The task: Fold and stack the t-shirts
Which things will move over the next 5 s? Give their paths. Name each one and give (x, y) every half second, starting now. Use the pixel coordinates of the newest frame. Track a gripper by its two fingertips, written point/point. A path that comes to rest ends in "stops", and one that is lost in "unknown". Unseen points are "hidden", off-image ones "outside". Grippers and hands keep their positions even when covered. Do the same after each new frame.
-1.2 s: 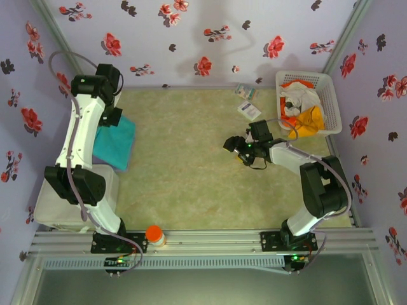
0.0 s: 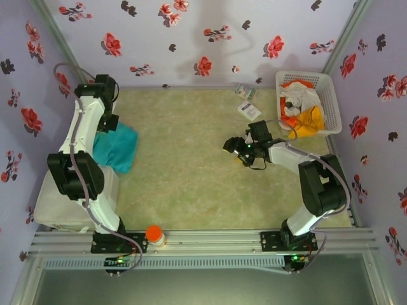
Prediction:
robot's left gripper: (101, 131)/(101, 131) (91, 134)/(93, 134) (75, 135)/(98, 137) (88, 139)/(102, 138) (88, 159)/(99, 158) (90, 158)/(104, 155) (94, 129)/(116, 123) (102, 135)/(124, 129) (106, 145)/(128, 140) (110, 145)/(131, 142) (110, 143)/(132, 140)
robot's right gripper: (225, 149)/(235, 158) (225, 148)/(235, 157) (225, 148)/(236, 157) (225, 148)/(236, 157) (225, 150)/(236, 159) (227, 152)/(238, 160) (243, 135)/(263, 142) (267, 142)/(290, 146) (276, 146)/(298, 152) (274, 142)/(296, 146) (278, 140)/(299, 145)

